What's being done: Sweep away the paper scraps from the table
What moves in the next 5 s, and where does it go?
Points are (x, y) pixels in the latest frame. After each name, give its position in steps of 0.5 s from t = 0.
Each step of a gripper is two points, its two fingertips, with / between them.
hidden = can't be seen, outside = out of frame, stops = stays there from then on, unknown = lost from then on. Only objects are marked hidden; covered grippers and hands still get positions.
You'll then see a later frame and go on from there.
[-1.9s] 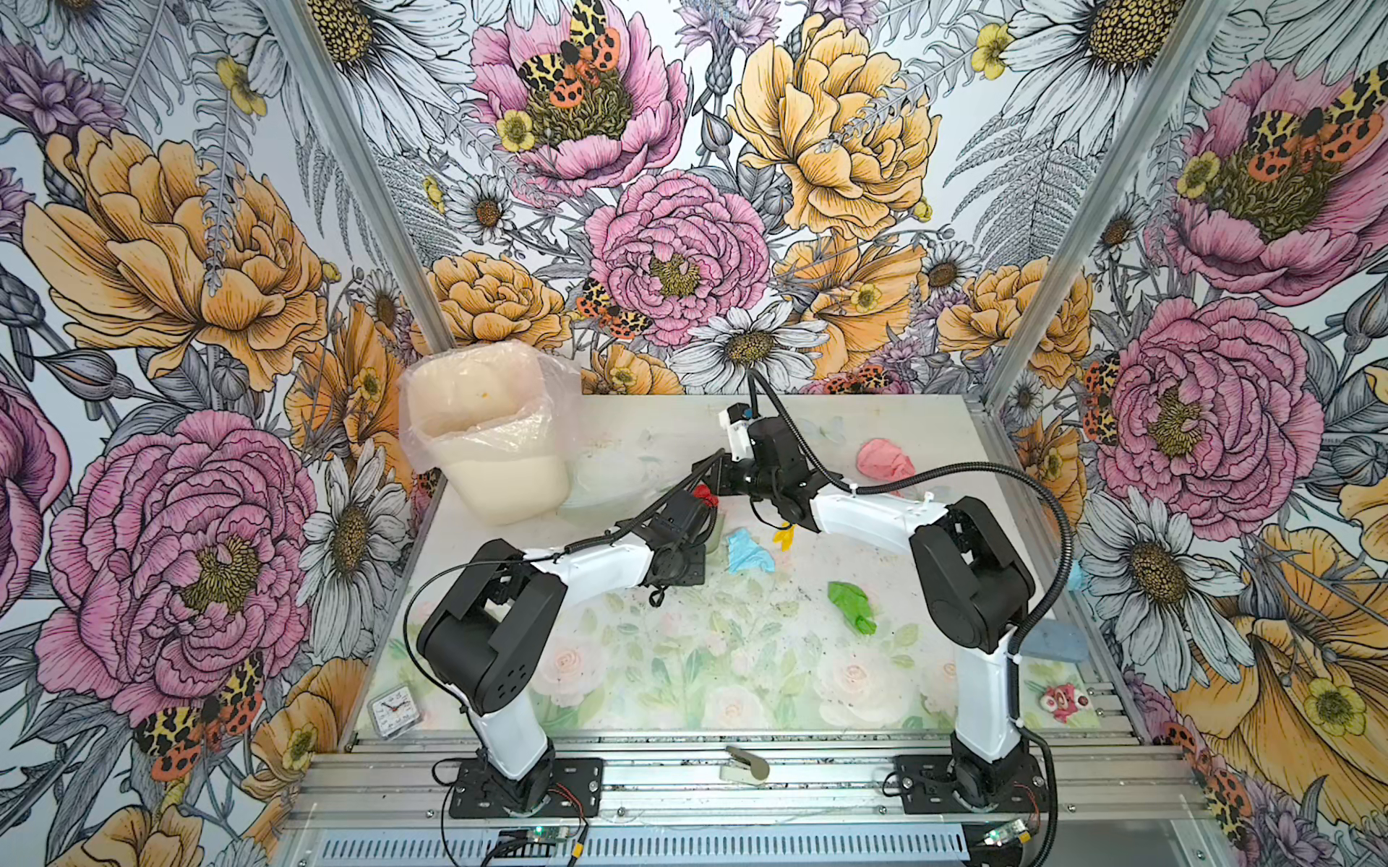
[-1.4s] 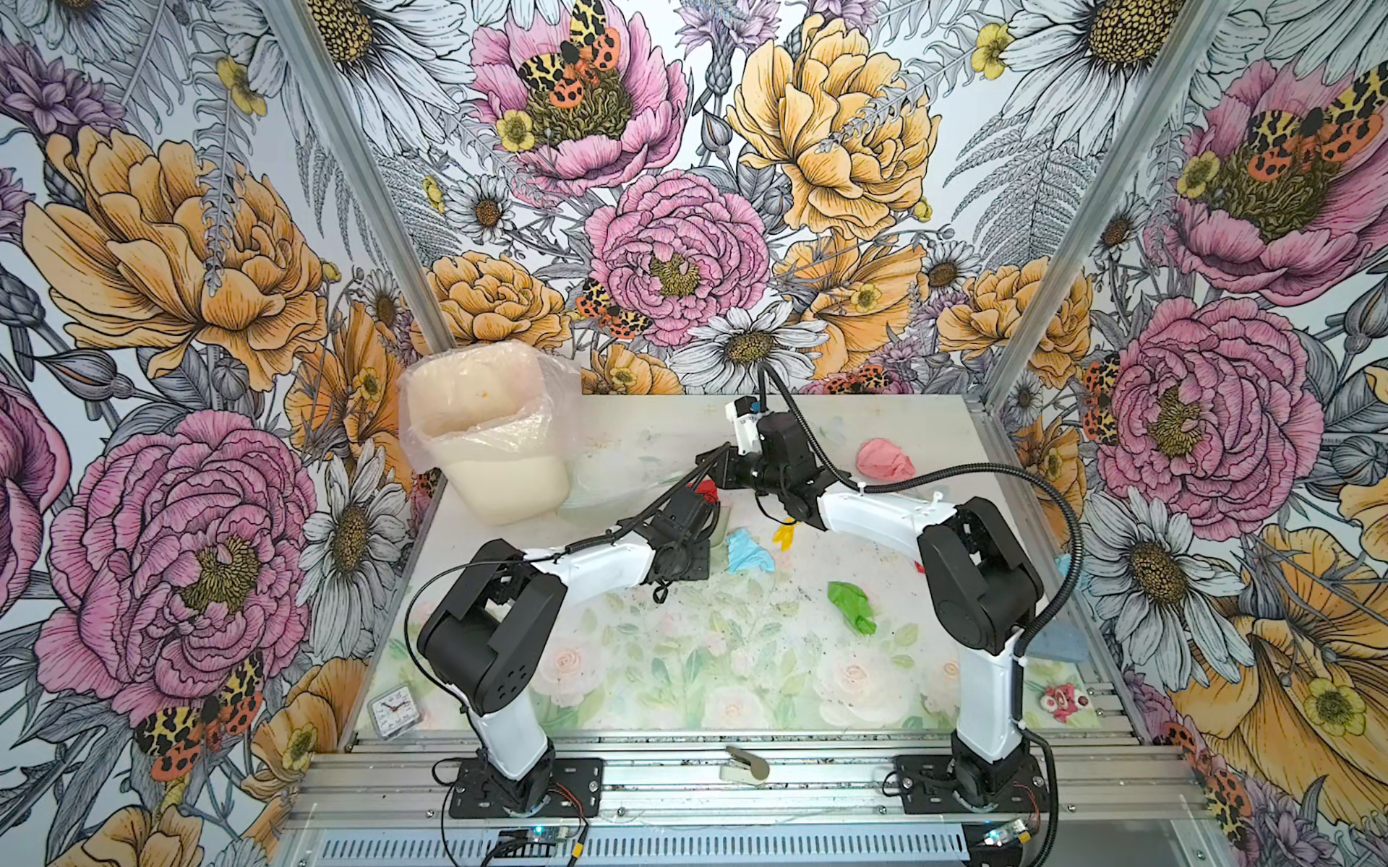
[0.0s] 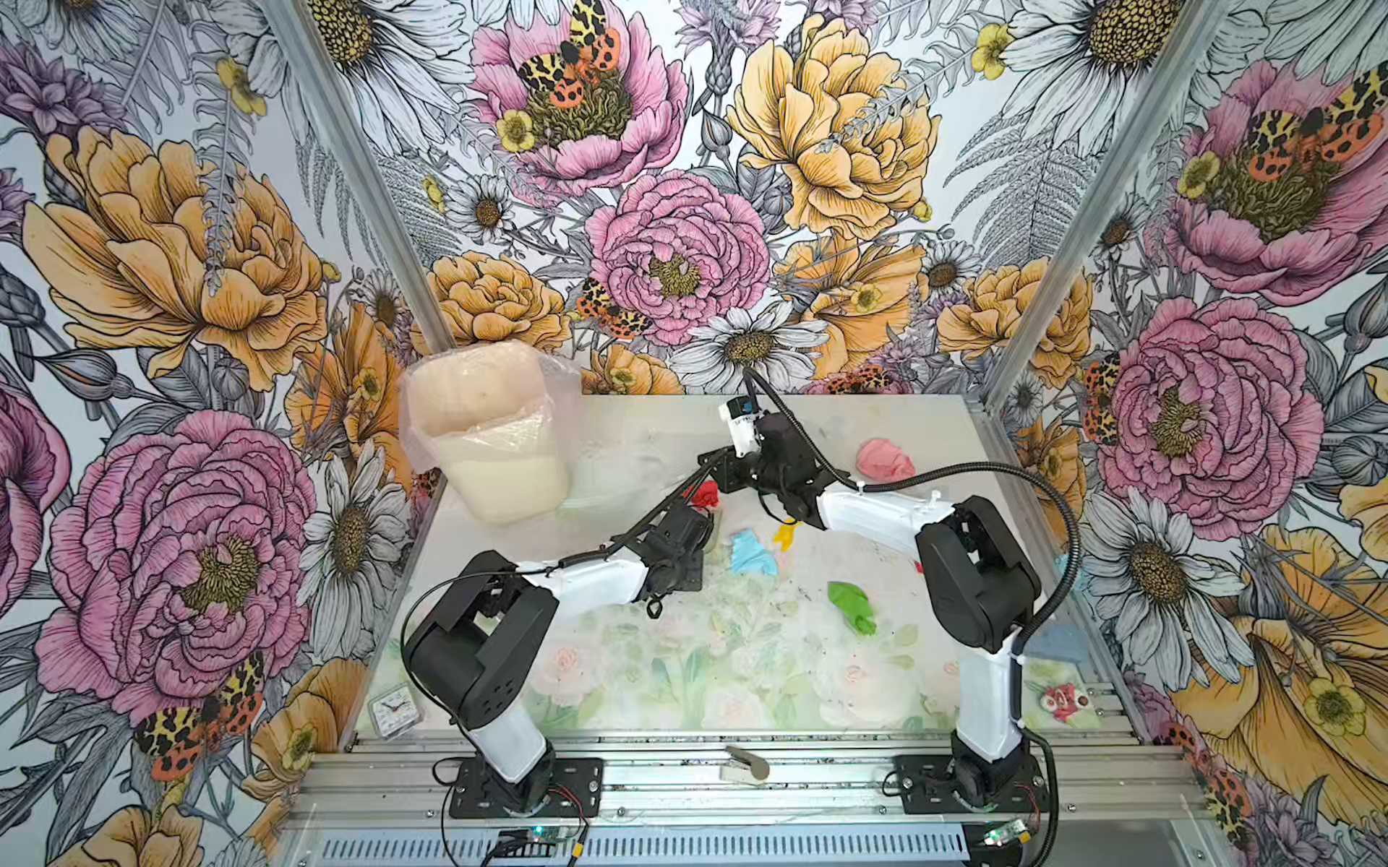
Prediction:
red paper scrap: (703, 494) (703, 495) (700, 494) (698, 494) (698, 494) (698, 496) (691, 512) (688, 520) stops
light green dustpan: (687, 529) (667, 538) (656, 544) (662, 541) (667, 538) stops
light green hand brush: (694, 470) (736, 453) (760, 433) (735, 436) (717, 447) (705, 466) (697, 489) (707, 489) (720, 482) (733, 473) (737, 460)
robot's left gripper: (676, 571)/(685, 571) (641, 593)/(651, 593) (640, 595)/(650, 595) (649, 592)/(659, 593) (651, 589)/(661, 590) (653, 588)/(663, 589) stops
robot's right gripper: (707, 453)/(714, 451) (797, 415)/(804, 417) (778, 420)/(785, 421) (741, 420)/(749, 421) (732, 435)/(739, 436) (718, 449)/(725, 450) (707, 482)/(715, 483) (697, 508)/(705, 508) (715, 503)/(724, 504) (744, 471)/(752, 473) (751, 456)/(758, 457)

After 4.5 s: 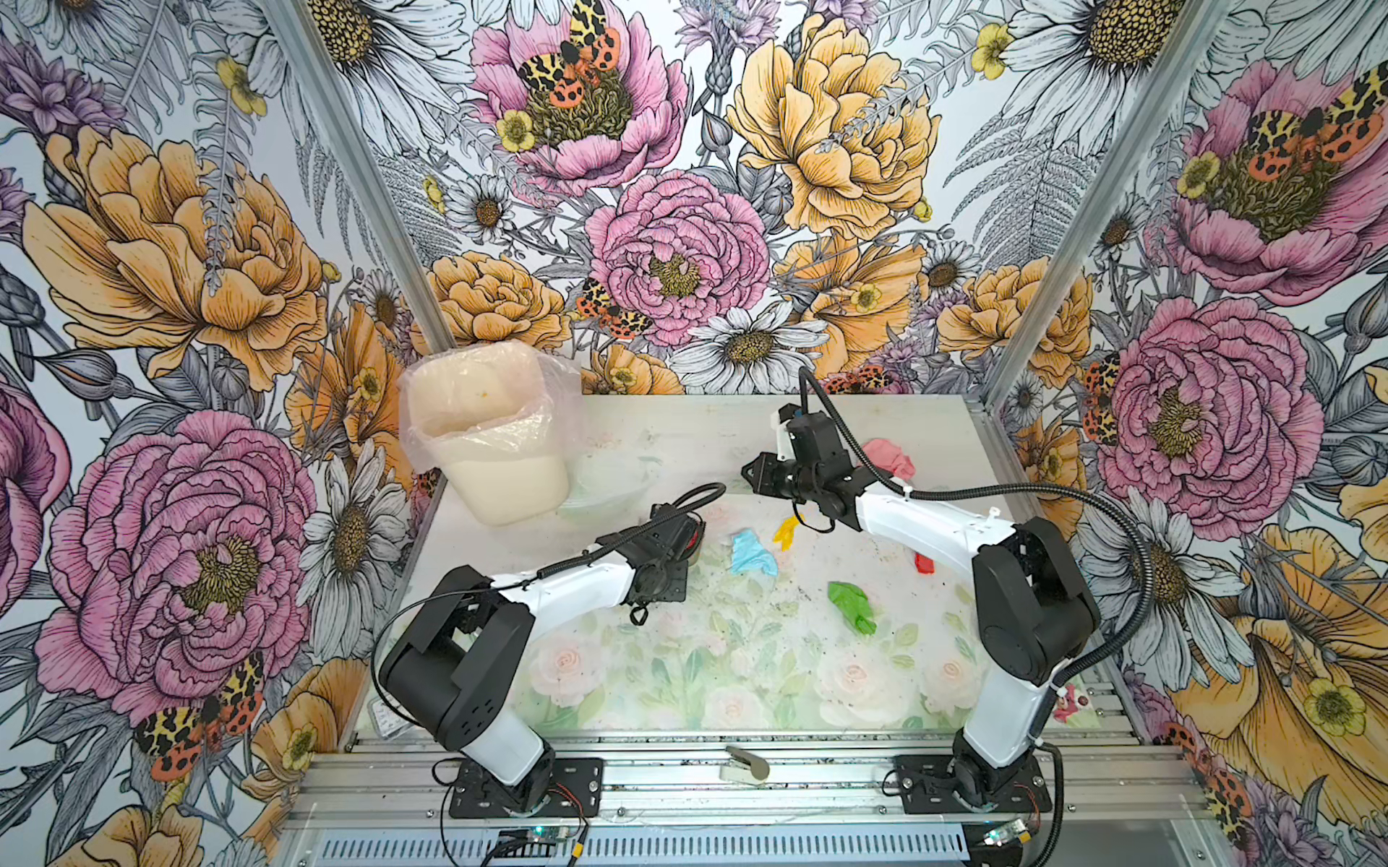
red paper scrap: (685, 529) (685, 529) (679, 509) (653, 455) (618, 419) (560, 396) (512, 380) (506, 360) (493, 358) (484, 358) hidden
light green dustpan: (674, 538) (674, 538) (670, 518) (646, 470) (620, 413) (563, 390) (516, 370) (516, 353) (512, 345) (507, 335) (502, 323)
light green hand brush: (733, 473) (737, 460) (763, 447) (772, 457) stops
robot's left gripper: (659, 582)/(669, 583) (659, 580)/(668, 581) (654, 560)/(664, 561) (631, 517)/(642, 517) (604, 461)/(616, 460) (552, 427)/(563, 423) (529, 415)/(538, 410) (528, 392)/(534, 385) (529, 379)/(532, 372) (524, 380)/(524, 371) (523, 362)/(522, 354)
robot's right gripper: (744, 471)/(752, 473) (751, 456)/(759, 457) (776, 433)/(784, 435) (785, 441)/(793, 442) stops

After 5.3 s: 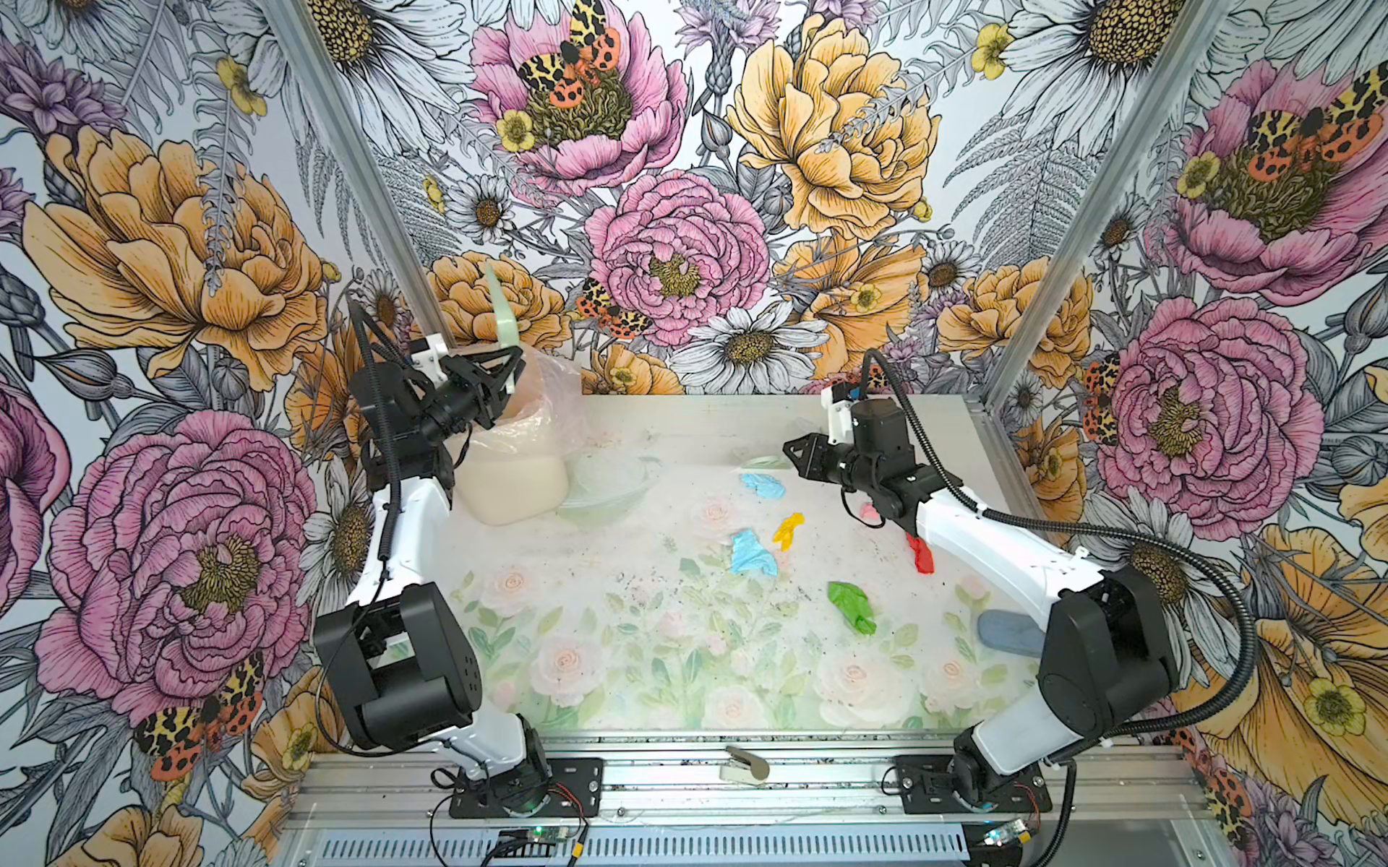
large blue paper scrap: (750, 553) (750, 553) (750, 553) (750, 553) (750, 553) (750, 553) (750, 553) (750, 553) (741, 542) (731, 532) (725, 527)
light green dustpan: (501, 316) (512, 323) (547, 342) (602, 403) (655, 488) (683, 557) (670, 583) (670, 591) (672, 594) (677, 593) (684, 592)
light green hand brush: (774, 460) (775, 463) (783, 465) (802, 464) (822, 466) (813, 496) (796, 522) (787, 551) (763, 552) (749, 525) (750, 492)
robot's left gripper: (523, 360)/(521, 352) (532, 361)/(531, 353) (564, 384)/(566, 378) (612, 447)/(620, 442) (646, 533)/(657, 531) (671, 591)/(682, 592) (654, 617)/(665, 618) (652, 634)/(663, 635) stops
robot's right gripper: (788, 446)/(796, 448) (788, 447)/(796, 448) (792, 451)/(800, 453) (817, 443)/(827, 444) (834, 452)/(844, 454) (825, 467)/(835, 468) (813, 495)/(824, 495) (797, 531)/(808, 529) (774, 540)/(783, 537) (737, 516)/(747, 513) (751, 490)/(760, 488)

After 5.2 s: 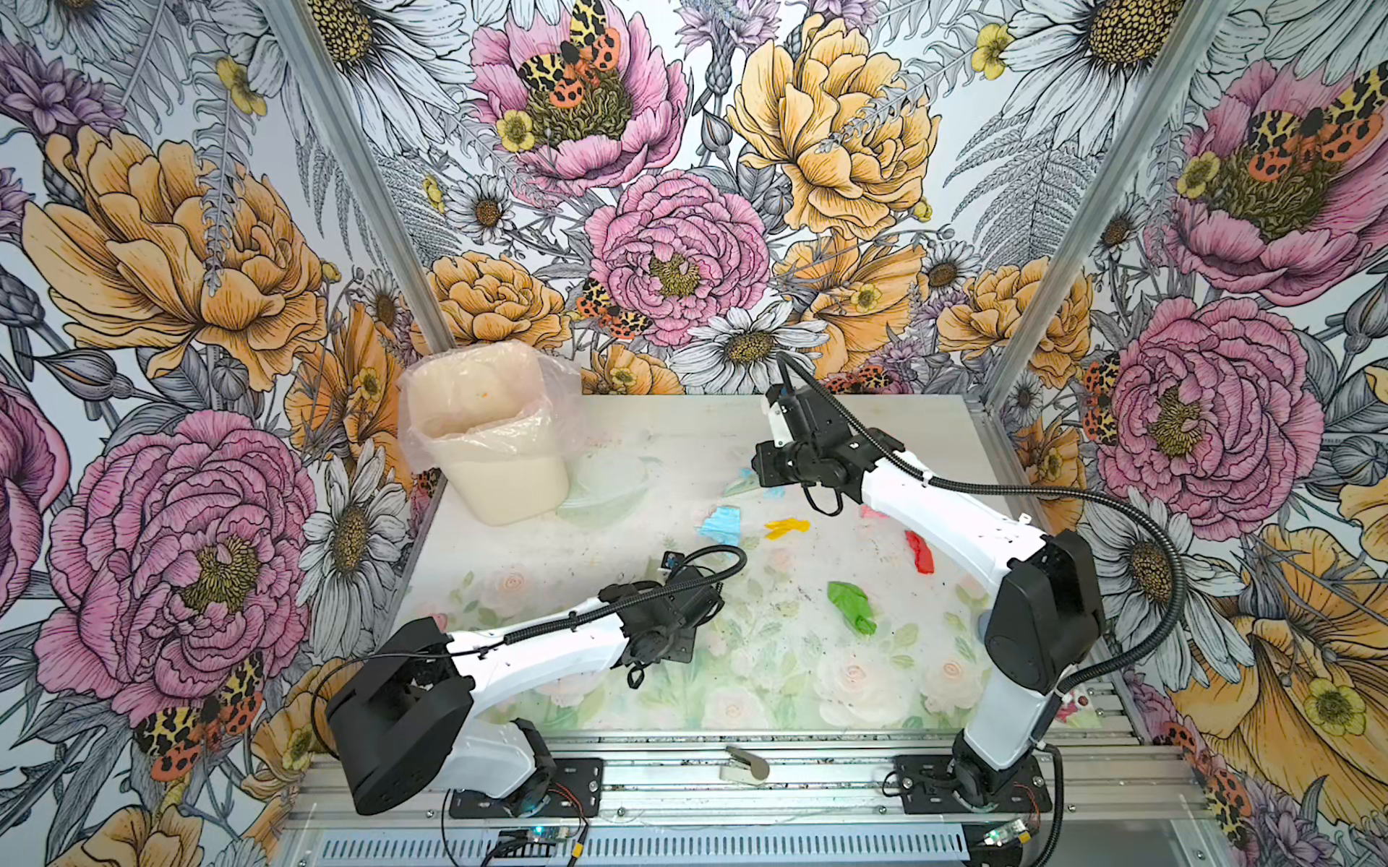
large blue paper scrap: (722, 525) (722, 528) (718, 535) (710, 548) (707, 555) (705, 556) (700, 562) (688, 559) (677, 544) (664, 492) (620, 433)
light green dustpan: (687, 592) (703, 588) (711, 587) (714, 587) (714, 587) (714, 587) (715, 589) (711, 582) (703, 568) (674, 514) (631, 457)
light green hand brush: (750, 479) (733, 493) (726, 522) (728, 529) (722, 513) (709, 523) (723, 547) (740, 523) (755, 496) (792, 492) (794, 496)
robot's left gripper: (663, 633)/(674, 635) (676, 632)/(686, 634) (681, 631)/(691, 634) (685, 629)/(695, 632) (685, 630)/(695, 632) (685, 630)/(695, 632) (685, 629)/(695, 632) (685, 620)/(695, 622) (680, 603)/(691, 605) (661, 554)/(672, 555) (621, 498)/(633, 499)
robot's right gripper: (754, 464)/(764, 463) (734, 474)/(744, 474) (731, 502)/(741, 501) (719, 523)/(728, 522) (734, 470)/(743, 469) (710, 502)/(720, 500) (730, 536)/(740, 533) (733, 516)/(743, 515) (763, 476)/(773, 475) (799, 472)/(809, 472) (804, 477)/(814, 478)

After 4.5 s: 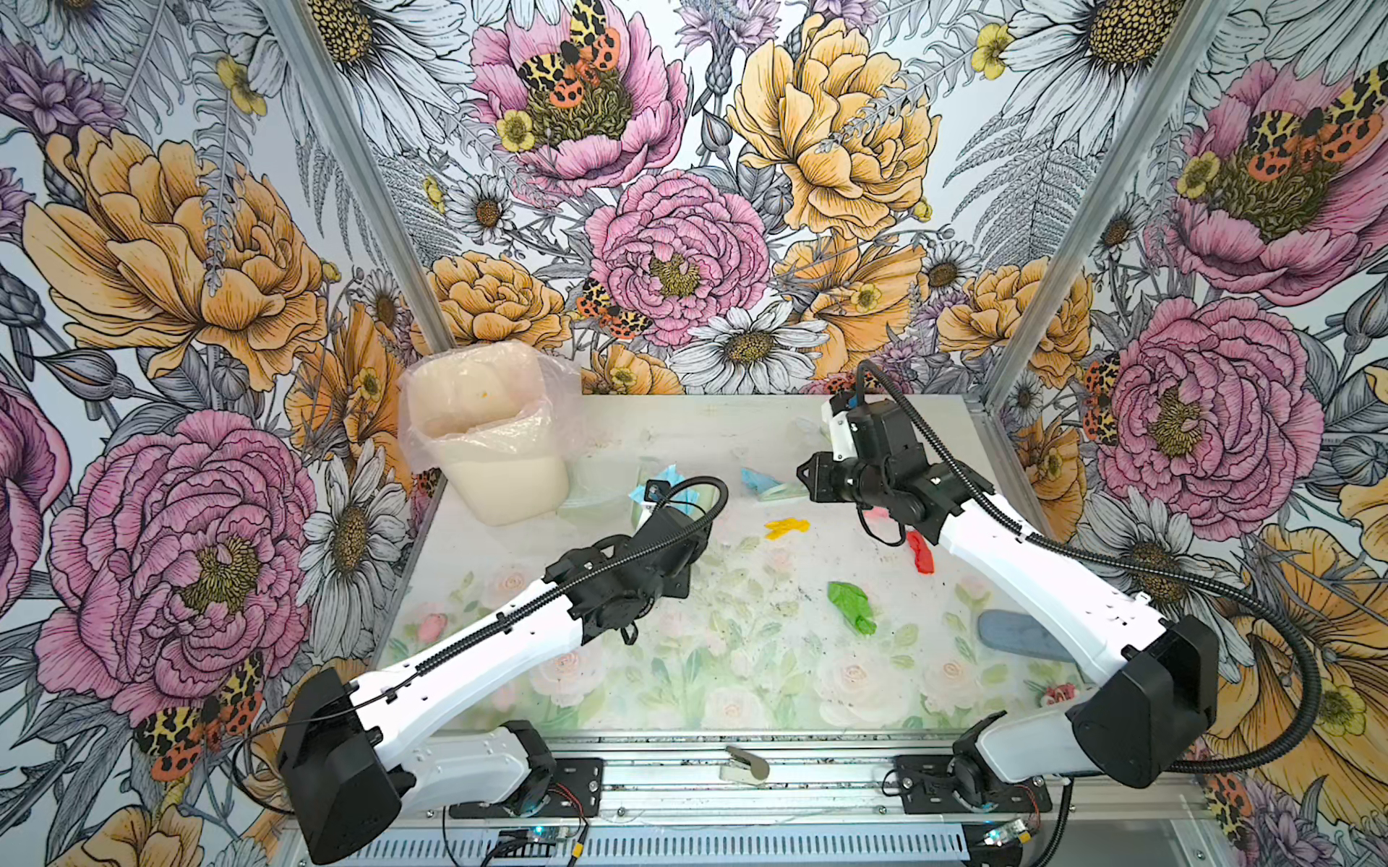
large blue paper scrap: (664, 492) (620, 433) (555, 384) (534, 378) (513, 372) (501, 368) hidden hidden hidden hidden hidden
light green dustpan: (674, 514) (631, 457) (564, 390) (545, 378) (525, 367) (506, 352) (488, 333) (493, 329) (559, 367) (634, 436) (646, 496)
light green hand brush: (792, 492) (794, 496) (794, 501) (794, 504) (794, 507) (794, 509) (795, 509) (805, 506) (826, 505) (830, 516) (811, 516)
robot's left gripper: (661, 554)/(672, 555) (621, 498)/(633, 499) (559, 440)/(570, 437) (529, 405)/(538, 399) (531, 396)/(535, 389) (517, 394)/(518, 385) (512, 369)/(508, 362) (508, 370)/(505, 362) (579, 406)/(584, 401) (647, 496)/(657, 495) (651, 554)/(662, 555)
robot's right gripper: (799, 472)/(809, 472) (804, 477)/(814, 478) (804, 481)/(814, 481) (801, 484)/(811, 484) (804, 492)/(813, 492) (805, 492)/(815, 492) (808, 491)/(817, 491) (812, 490)/(821, 491) (840, 480)/(851, 481) (852, 522)/(862, 521) (837, 538)/(847, 536)

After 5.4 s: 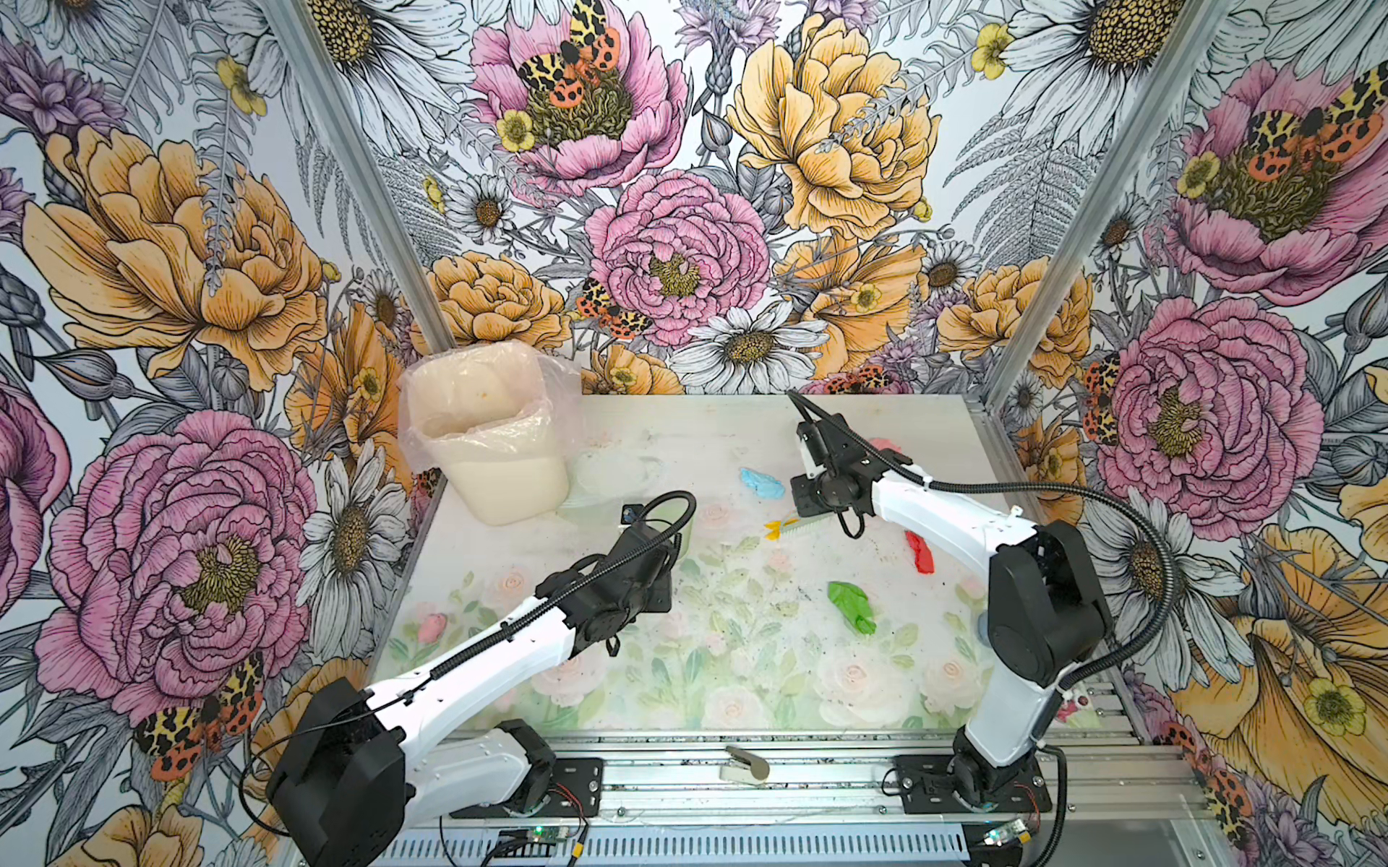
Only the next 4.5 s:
small blue paper scrap: (761, 483) (761, 483) (761, 483) (764, 485) (771, 512) (774, 530) (774, 531) (773, 535) (768, 553) hidden
light green dustpan: (655, 544) (685, 558) (719, 575) (748, 584) stops
light green hand brush: (796, 516) (784, 471) (768, 439) (759, 461) (766, 493) (784, 498) (799, 489) (782, 510) (776, 548) (785, 566)
robot's left gripper: (648, 578)/(658, 578) (658, 590)/(668, 591) (697, 610)/(707, 613) (725, 617)/(735, 621) stops
robot's right gripper: (804, 496)/(813, 494) (782, 477)/(791, 475) (775, 404)/(784, 403) (762, 434)/(771, 433) (775, 481)/(784, 479) (803, 468)/(813, 468) (821, 475)/(831, 477) (792, 495)/(802, 497) (782, 531)/(792, 534) (787, 552)/(797, 554)

